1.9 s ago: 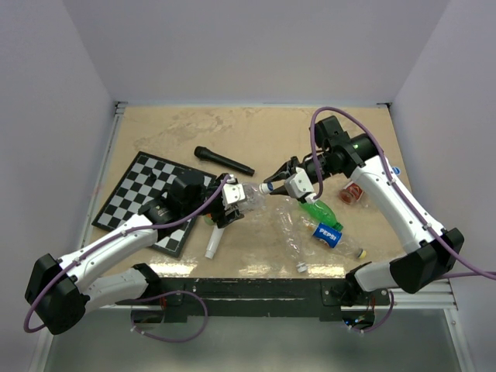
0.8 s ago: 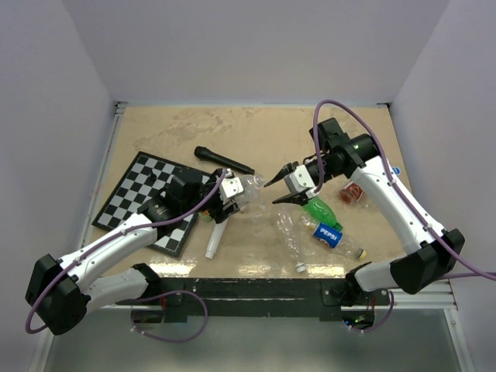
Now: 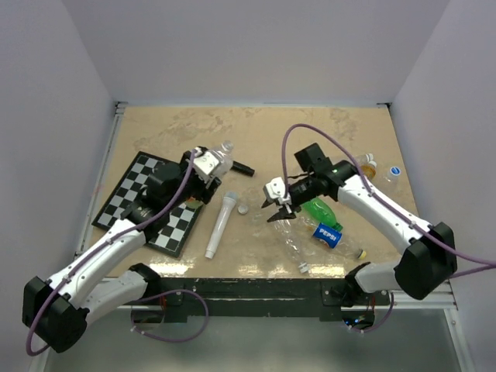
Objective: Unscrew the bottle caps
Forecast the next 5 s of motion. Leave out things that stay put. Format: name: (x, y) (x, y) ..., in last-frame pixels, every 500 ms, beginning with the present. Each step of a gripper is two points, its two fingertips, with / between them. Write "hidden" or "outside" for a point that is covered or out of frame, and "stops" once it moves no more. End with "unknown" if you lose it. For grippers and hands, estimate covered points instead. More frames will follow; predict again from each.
clear juice bottle with fruit label: (209, 174) (187, 161) (189, 160) (189, 161) (190, 162) (191, 161) (193, 164) (200, 171) (217, 186) (227, 193) (229, 194)
small white bottle cap: (243, 209) (245, 212) (247, 214) (248, 209) (255, 191) (288, 127) (298, 133) (298, 133) hidden hidden hidden
robot's left gripper: (203, 166)/(220, 182) (177, 157)/(200, 168) (179, 157)/(201, 169) (180, 158)/(202, 170) (181, 158)/(203, 170) (182, 158)/(203, 170) (184, 158)/(205, 172) (197, 163)/(215, 179) (223, 176)/(233, 199) (232, 185)/(239, 207) (233, 188)/(240, 210)
robot's right gripper: (267, 221)/(262, 208) (245, 211)/(247, 202) (246, 212)/(250, 204) (248, 208)/(249, 207) (257, 188)/(258, 187) (291, 122)/(292, 122) (298, 132)/(302, 130) (295, 132)/(304, 124) (278, 195)/(269, 165) (254, 210)/(243, 179) (247, 210)/(238, 180)

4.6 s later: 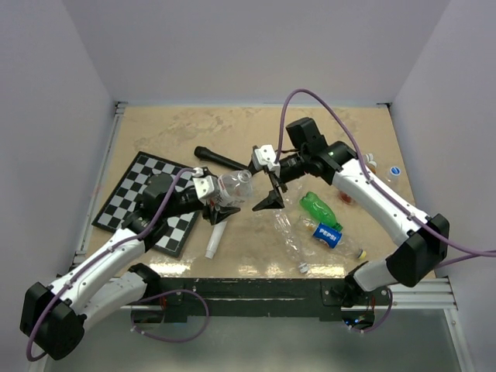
clear juice bottle with fruit label: (228, 193) (229, 194) (231, 195) (231, 194) (240, 184) (285, 145) (314, 123) (320, 119) stops
robot's left gripper: (233, 185)/(240, 208) (233, 188)/(241, 210) (234, 189)/(241, 211) (235, 189)/(242, 211) (221, 176)/(235, 204) (199, 164)/(222, 186) stops
robot's right gripper: (252, 210)/(241, 179) (246, 209)/(237, 180) (239, 208)/(231, 178) (237, 202)/(231, 185) (248, 189)/(244, 170) (300, 128)/(311, 116) (317, 111)/(331, 104) (317, 113)/(331, 107) (316, 113)/(332, 106) (313, 115)/(333, 106) (313, 111)/(334, 101)

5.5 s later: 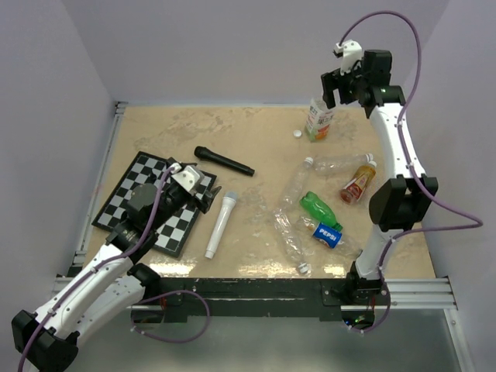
robot's left gripper: (197, 164)/(220, 186) (196, 166)/(220, 183) (203, 181)/(226, 194) (210, 198)/(232, 209) (212, 195)/(233, 207) (216, 204)/(237, 216) (216, 185)/(238, 201) (196, 177)/(221, 194) stops
robot's right gripper: (325, 98)/(349, 86) (325, 128)/(352, 108) (302, 174)/(316, 147) (301, 176)/(313, 149) (300, 180)/(310, 153) (298, 184)/(307, 158) (292, 189)/(299, 162) (293, 212)/(300, 186) (288, 225)/(293, 200) (309, 191)/(309, 164) (303, 188)/(295, 163)

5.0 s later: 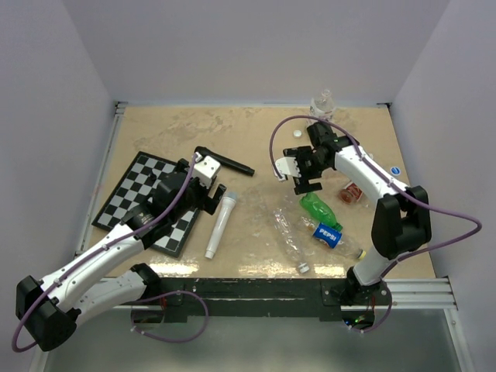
clear plastic bottle with white cap: (291, 239) (291, 239) (291, 239) (291, 244) (290, 249) (292, 248) (276, 242) (268, 239) (266, 236) (262, 234) (262, 231)
robot's left gripper: (196, 175)/(220, 192) (196, 175)/(220, 192) (195, 175)/(220, 192) (194, 175)/(219, 191) (163, 167)/(195, 176) (164, 167)/(195, 176) (163, 167)/(195, 176) (165, 167)/(196, 176) (176, 168)/(205, 181) (198, 174)/(222, 193) (249, 205)/(255, 220)
robot's right gripper: (303, 188)/(295, 163) (295, 202)/(291, 176) (290, 230)/(291, 206) (283, 243)/(282, 220) (277, 256)/(273, 231) (283, 254)/(280, 239) (255, 248)/(252, 236) (271, 254)/(265, 230) (281, 251)/(275, 230) (279, 242)/(273, 227) (288, 224)/(280, 209)

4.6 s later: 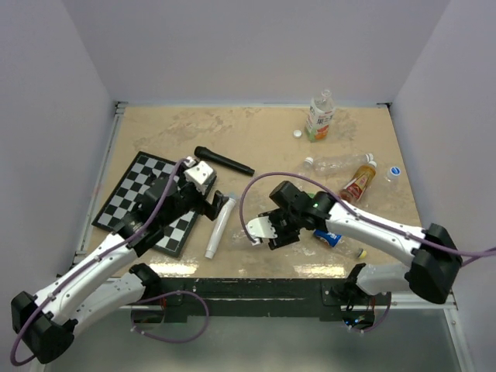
clear plastic bottle with white cap: (263, 232) (262, 230) (261, 228) (260, 227) (252, 208) (236, 192) (229, 189) stops
robot's left gripper: (205, 178)/(228, 197) (252, 208)/(257, 221) (266, 222)/(266, 232) (265, 228)/(266, 231) (250, 210)/(254, 218) (224, 189)/(230, 200) stops
robot's right gripper: (280, 239)/(274, 223) (288, 223)/(280, 208) (282, 218)/(274, 204) (284, 222)/(275, 205) (299, 195)/(303, 161) (280, 187)/(289, 157) (271, 189)/(275, 161) (272, 192)/(275, 164) stops

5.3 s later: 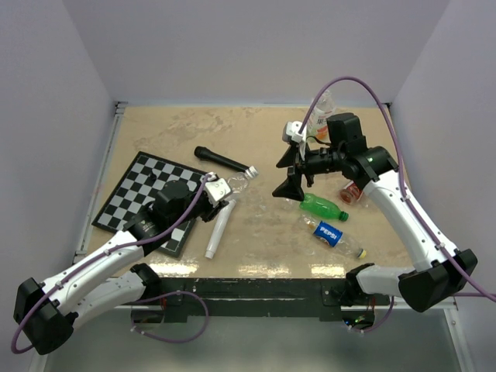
clear plastic bottle with white cap: (230, 190) (231, 190) (231, 191) (231, 191) (231, 191) (231, 191) (232, 192) (232, 193) (233, 193) (233, 193) (234, 204)
robot's left gripper: (221, 191)/(228, 202) (222, 192)/(229, 202) (222, 192)/(229, 202) (223, 192)/(229, 203) (223, 192)/(229, 203) (224, 193)/(230, 204) (225, 194)/(231, 205) (225, 194)/(231, 205) (225, 194)/(231, 205) (225, 194)/(232, 205) (227, 204)/(232, 216)
robot's right gripper: (273, 193)/(277, 166) (272, 194)/(275, 167) (272, 193)/(275, 167) (271, 194)/(274, 168) (270, 193)/(273, 169) (263, 184)/(267, 164) (256, 176)/(260, 168) (256, 175)/(259, 168) (256, 176)/(259, 170) (257, 176)/(258, 172) (261, 195)/(260, 187)

